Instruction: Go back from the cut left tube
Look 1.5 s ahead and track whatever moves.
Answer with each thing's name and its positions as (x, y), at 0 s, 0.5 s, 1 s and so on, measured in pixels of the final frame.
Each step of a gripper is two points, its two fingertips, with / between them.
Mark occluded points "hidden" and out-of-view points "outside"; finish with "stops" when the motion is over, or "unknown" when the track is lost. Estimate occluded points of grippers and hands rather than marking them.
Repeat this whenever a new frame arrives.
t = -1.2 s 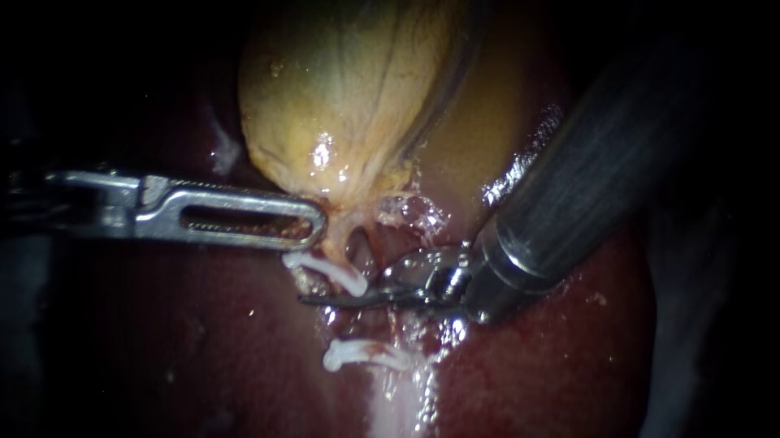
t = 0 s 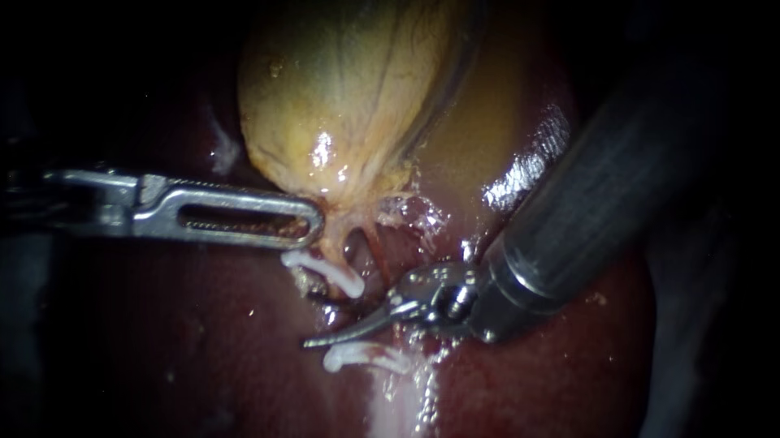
right gripper (curved scissors): (303, 344)/(307, 296) (366, 372)/(355, 311) (456, 316)/(436, 246) (479, 297)/(464, 225)

